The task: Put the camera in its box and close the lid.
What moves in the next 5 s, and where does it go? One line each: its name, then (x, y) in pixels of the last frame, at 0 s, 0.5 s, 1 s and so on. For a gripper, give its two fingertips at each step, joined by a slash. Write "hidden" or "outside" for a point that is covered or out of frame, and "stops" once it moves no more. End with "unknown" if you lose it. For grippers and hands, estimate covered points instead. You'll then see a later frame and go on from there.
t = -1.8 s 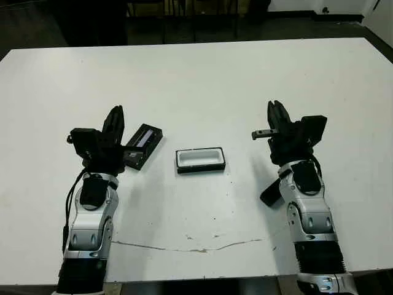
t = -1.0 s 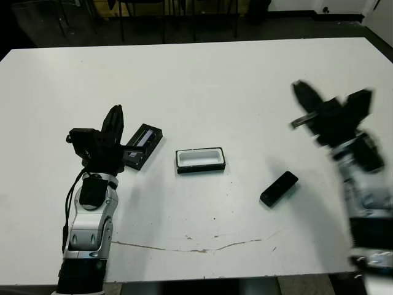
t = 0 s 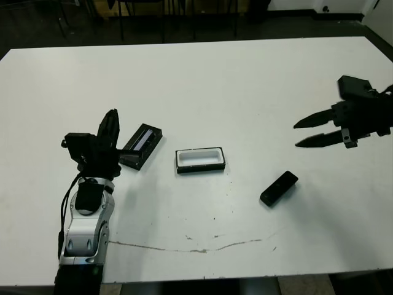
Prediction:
small black camera: (279, 188) (279, 188) (279, 188) (279, 188) (279, 188) (280, 188) (273, 180) (270, 175) (266, 133) (241, 102) (217, 123)
right gripper: (295, 145)/(294, 127) (298, 182)/(277, 144) (299, 199)/(273, 154) (294, 206)/(270, 162) (289, 205)/(272, 172) (285, 204)/(273, 178) (282, 190)/(275, 169) (281, 181)/(278, 168) (273, 144)/(275, 132) (249, 115)/(252, 102) (228, 129)/(227, 117)

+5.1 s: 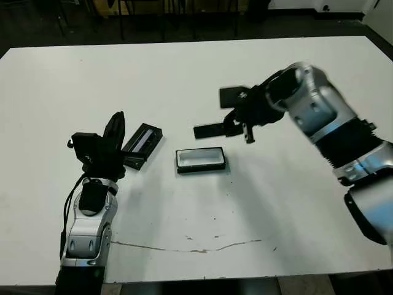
small black camera: (214, 130) (205, 142) (206, 147) (207, 149) (208, 152) (207, 154) (204, 156) (201, 157) stops
left gripper: (118, 112)/(123, 111) (121, 112)/(126, 112) (122, 115)/(127, 114) (123, 115)/(128, 115) (124, 116)/(129, 115) (125, 116)/(129, 116) (127, 118)/(131, 117) (127, 121)/(131, 120) (126, 122)/(130, 121) stops
right gripper: (225, 135)/(223, 124) (216, 145)/(213, 133) (217, 149)/(214, 137) (218, 151)/(215, 139) (218, 154)/(214, 142) (217, 157)/(214, 145) (215, 158)/(211, 147) (212, 160)/(209, 148) (212, 161)/(209, 149) (212, 162)/(209, 150) (218, 163)/(208, 136)

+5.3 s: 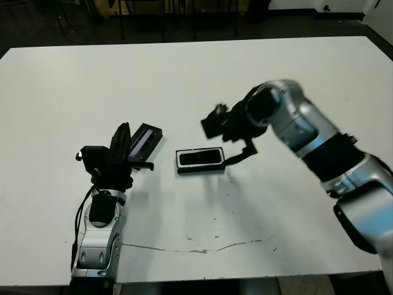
left gripper: (123, 123)/(128, 122) (121, 123)/(126, 122) (114, 123)/(119, 122) (114, 123)/(119, 122) (115, 124)/(120, 124) (114, 124)/(119, 123) (110, 120)/(115, 119) (104, 115)/(110, 116) (108, 117)/(122, 124) (113, 117)/(143, 133) (113, 120)/(150, 137)
right gripper: (222, 164)/(207, 128) (225, 128)/(220, 79) (220, 121)/(243, 90) (211, 128)/(221, 116) (204, 136)/(208, 132) (209, 145)/(213, 140) (237, 127)/(242, 121) (280, 93)/(286, 89) (289, 98)/(294, 95) (288, 102)/(294, 99) (288, 104)/(294, 101)

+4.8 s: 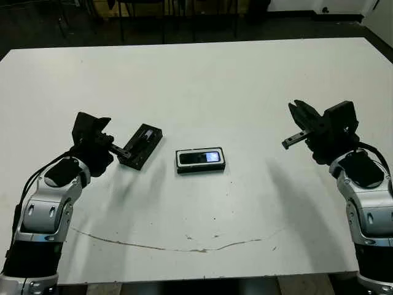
black box lid: (141, 147) (141, 147) (141, 147) (141, 147) (141, 147) (146, 147) (153, 146) (161, 145) (170, 148) (179, 153) (191, 156)
left gripper: (111, 119)/(149, 135) (116, 123)/(151, 140) (121, 127)/(153, 145) (125, 135)/(156, 152) (124, 141)/(155, 154) (132, 141)/(155, 157) (142, 136)/(155, 158) (152, 135)/(158, 157) (161, 139)/(167, 162) (169, 144)/(176, 168) (182, 147)/(189, 173)
right gripper: (289, 103)/(294, 100) (288, 106)/(293, 103) (287, 109)/(292, 106) (287, 111)/(292, 107) (288, 111)/(293, 108) (288, 113)/(294, 109) (284, 117)/(290, 113) (280, 120)/(285, 117) (279, 123)/(284, 119) (281, 124)/(285, 121) (282, 125)/(287, 121)

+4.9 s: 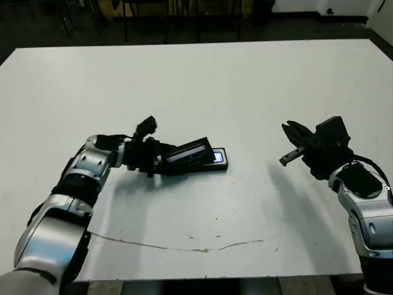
black box lid: (188, 156) (202, 156) (204, 157) (203, 157) (202, 157) (206, 159) (204, 160) stops
left gripper: (178, 147)/(185, 173) (193, 147)/(202, 173) (196, 147)/(202, 174) (196, 146)/(201, 172) (195, 146)/(200, 173) (198, 147)/(203, 175) (198, 149)/(203, 176) (201, 145)/(201, 176) (200, 142)/(198, 176) (167, 140)/(165, 177) (136, 103)/(155, 132)
right gripper: (282, 124)/(287, 121) (283, 127)/(288, 123) (282, 130)/(287, 127) (280, 132)/(285, 128) (278, 133)/(283, 130) (278, 135)/(282, 132) (274, 136)/(279, 133) (273, 137)/(278, 134) (273, 138)/(278, 134) (273, 138)/(277, 134) (270, 135)/(274, 131)

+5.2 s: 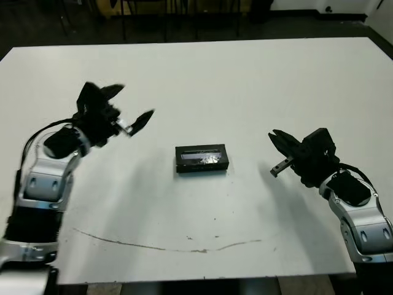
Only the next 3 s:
left gripper: (125, 85)/(154, 109) (170, 100)/(184, 108) (198, 128)/(202, 130) (200, 135)/(204, 136) (191, 136)/(195, 137) (145, 121)/(149, 122) (94, 94)/(99, 93)
right gripper: (268, 133)/(273, 130) (269, 134)/(274, 130) (269, 134)/(274, 130) (268, 135)/(273, 132) (267, 135)/(272, 132) (271, 130)/(276, 127) (277, 125)/(282, 122)

